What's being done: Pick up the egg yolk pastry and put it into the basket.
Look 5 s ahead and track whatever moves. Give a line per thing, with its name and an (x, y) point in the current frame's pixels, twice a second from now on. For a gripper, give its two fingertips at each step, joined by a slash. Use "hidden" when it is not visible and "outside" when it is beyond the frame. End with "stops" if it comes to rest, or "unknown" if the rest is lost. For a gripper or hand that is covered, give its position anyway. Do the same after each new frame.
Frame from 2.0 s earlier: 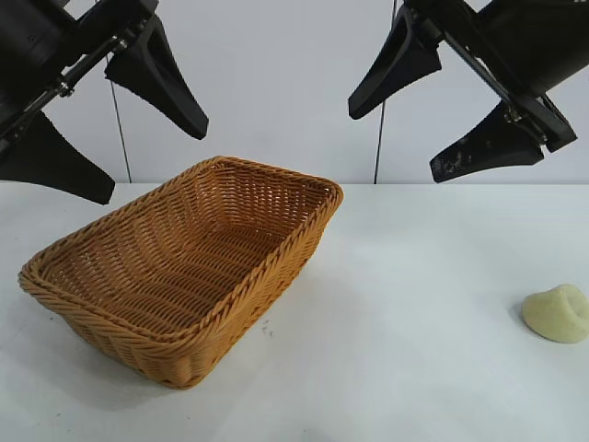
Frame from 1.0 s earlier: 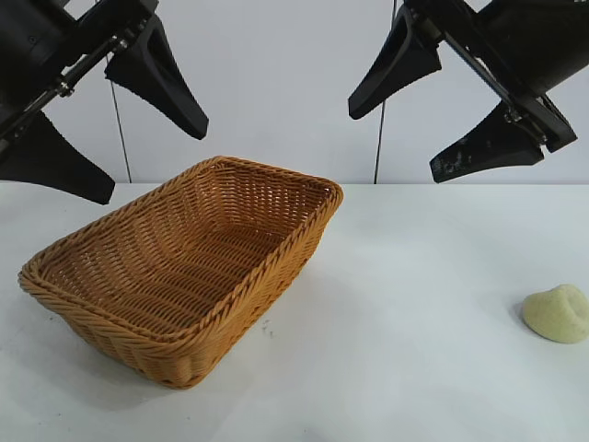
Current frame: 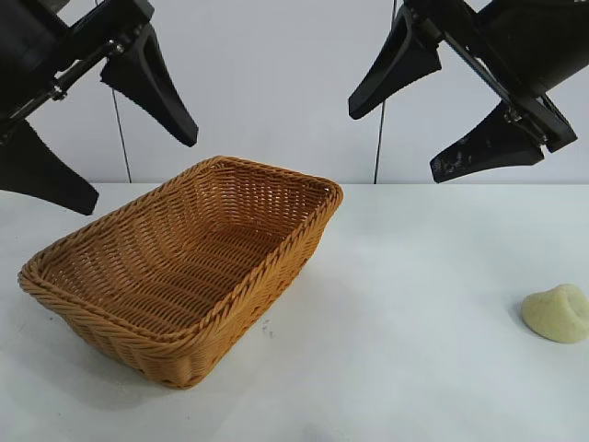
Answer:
brown wicker basket: (182, 269) (182, 269) (182, 269) (182, 269) (185, 269) (199, 271) (219, 260) (251, 236) (261, 250) (260, 276) (264, 291)
left gripper: (92, 208)/(193, 141) (0, 235)/(120, 155) (7, 306)/(105, 225) (34, 370)/(133, 288) (55, 374)/(133, 304) (91, 350)/(108, 313) (89, 310)/(102, 286) (96, 241)/(123, 242) (97, 226)/(131, 237) (96, 252)/(142, 259) (90, 281)/(163, 278)

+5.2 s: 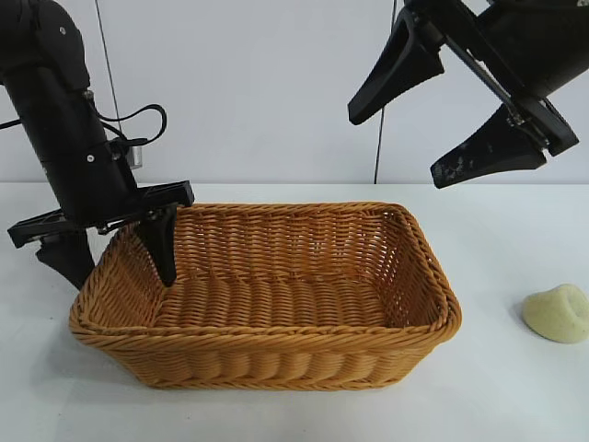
pale yellow egg yolk pastry: (557, 314) (557, 314) (557, 314) (557, 314) (557, 314) (557, 314) (557, 314) (557, 314) (557, 314) (557, 314) (559, 300)
left gripper: (88, 291)/(169, 284) (77, 194)/(160, 180) (0, 137)/(80, 137) outside outside outside outside outside outside outside outside
right gripper: (352, 120)/(435, 182) (352, 121)/(434, 184) (352, 122)/(434, 184) (352, 122)/(434, 184) (352, 122)/(434, 184) (384, 130)/(465, 180) (439, 145)/(516, 174) (494, 159)/(567, 167) (526, 217)/(587, 214) (518, 290)/(587, 282) (535, 304)/(587, 289)

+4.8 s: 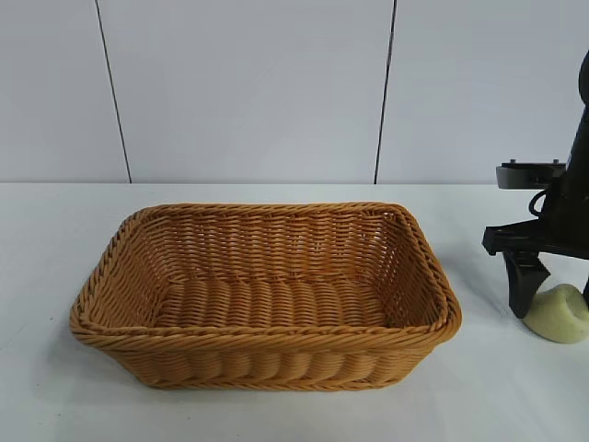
pale yellow egg yolk pastry: (557, 314) (559, 283) (505, 197) (424, 178) (308, 247) (271, 289) (271, 299) stops
right gripper: (520, 316)/(587, 307) (547, 289)/(585, 268) (492, 203)/(532, 184) (411, 185)/(450, 168) (296, 255)/(331, 238) (244, 296)/(307, 279) (240, 248)/(327, 228) (291, 155)/(377, 141) (444, 123)/(530, 116) outside outside

